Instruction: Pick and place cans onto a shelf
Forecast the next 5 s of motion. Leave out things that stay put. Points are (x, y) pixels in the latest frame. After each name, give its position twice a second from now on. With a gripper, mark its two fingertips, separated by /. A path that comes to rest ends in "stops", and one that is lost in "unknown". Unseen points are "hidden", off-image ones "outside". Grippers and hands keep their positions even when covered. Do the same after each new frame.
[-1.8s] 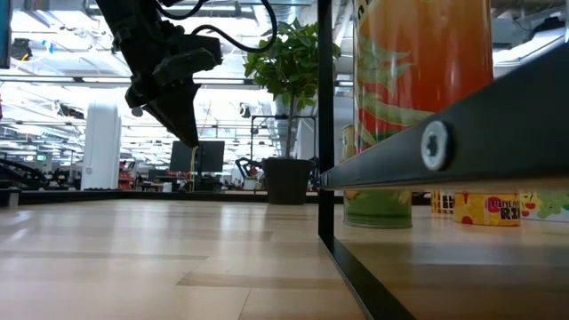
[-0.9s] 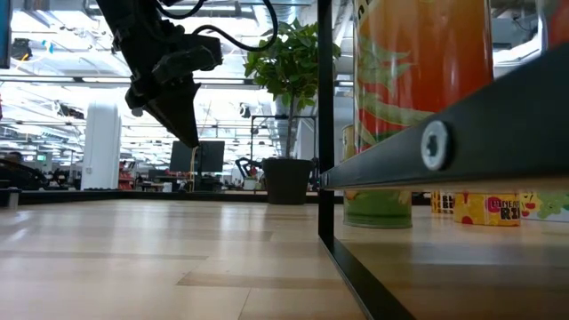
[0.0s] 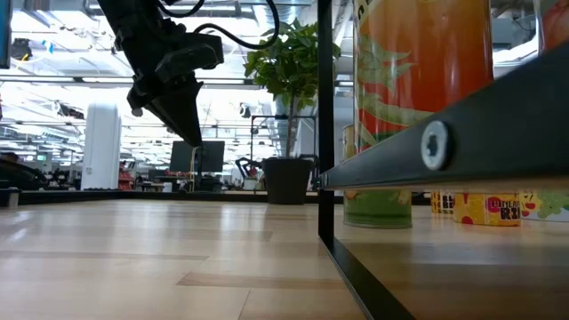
red and blue can: (565, 58) (565, 58) (556, 62) (541, 61) (526, 59) (511, 58) stops
robot's right gripper: outside outside outside outside outside outside outside (543, 43)/(541, 45) (448, 81)/(448, 81) (395, 114)/(393, 118) (362, 120)/(359, 131)

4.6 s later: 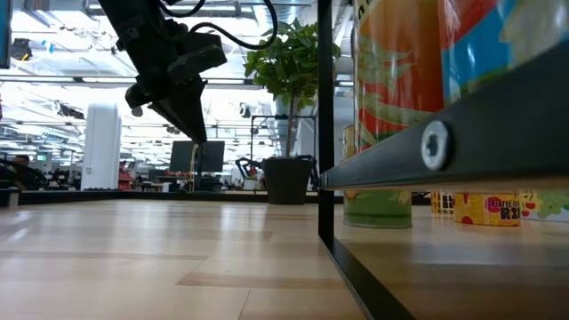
green can: (378, 172) (365, 172) (351, 172) (344, 167) (360, 146) hidden hidden hidden hidden hidden hidden
blue and pink can: (369, 174) (374, 175) (378, 175) (383, 176) (386, 176) (394, 176) stops
robot's right gripper: (390, 124)/(388, 129) (353, 111)/(350, 122) (351, 141)/(348, 148) (341, 148)/(340, 152) (343, 125)/(343, 125) (410, 40)/(409, 40) outside outside outside outside outside

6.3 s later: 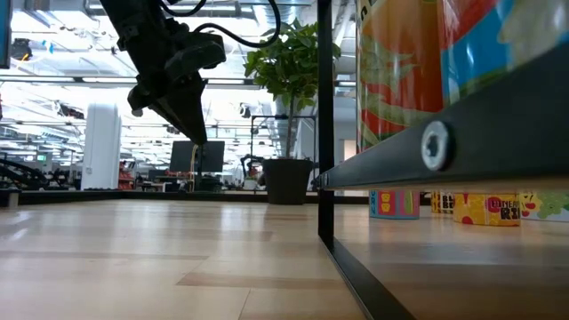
robot's right gripper: outside (512, 48)/(514, 50) (539, 118)/(544, 118) (533, 151)/(548, 146) (528, 175)/(545, 171) (531, 164)/(532, 163) (542, 65)/(542, 65) outside outside outside outside

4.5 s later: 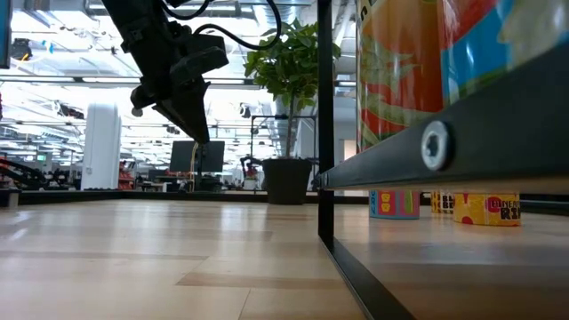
robot's right gripper: outside outside outside (489, 18)/(489, 19) (455, 103)/(459, 104) (428, 147)/(431, 147) (437, 168)/(439, 167) (447, 157)/(451, 155) (451, 193)/(457, 182) (461, 191)/(461, 190) (523, 131)/(523, 131)

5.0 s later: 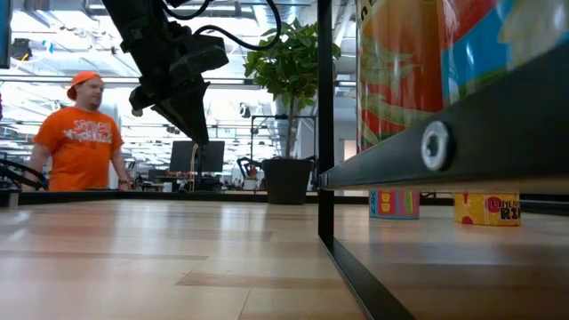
robot's right gripper: (523, 131)/(523, 131) outside outside outside outside outside (405, 79)/(405, 83) (395, 149)/(393, 150) (390, 180)/(388, 181) (374, 120)/(372, 124) (401, 158)/(398, 159)

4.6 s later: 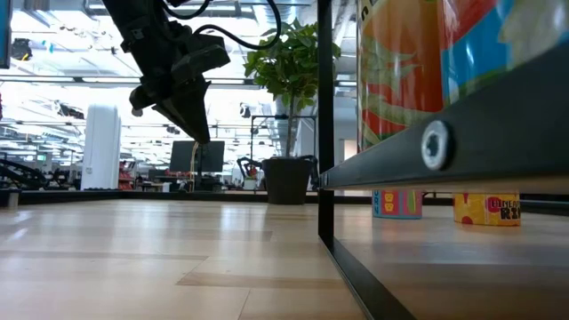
robot's right gripper: (383, 115)/(381, 119) (404, 170)/(401, 171) (404, 171)/(401, 173) (390, 168)/(389, 171) (386, 163)/(383, 173) (399, 171)/(398, 179) (399, 182)/(399, 188) (391, 186)/(393, 186) (396, 152)/(396, 153) outside outside

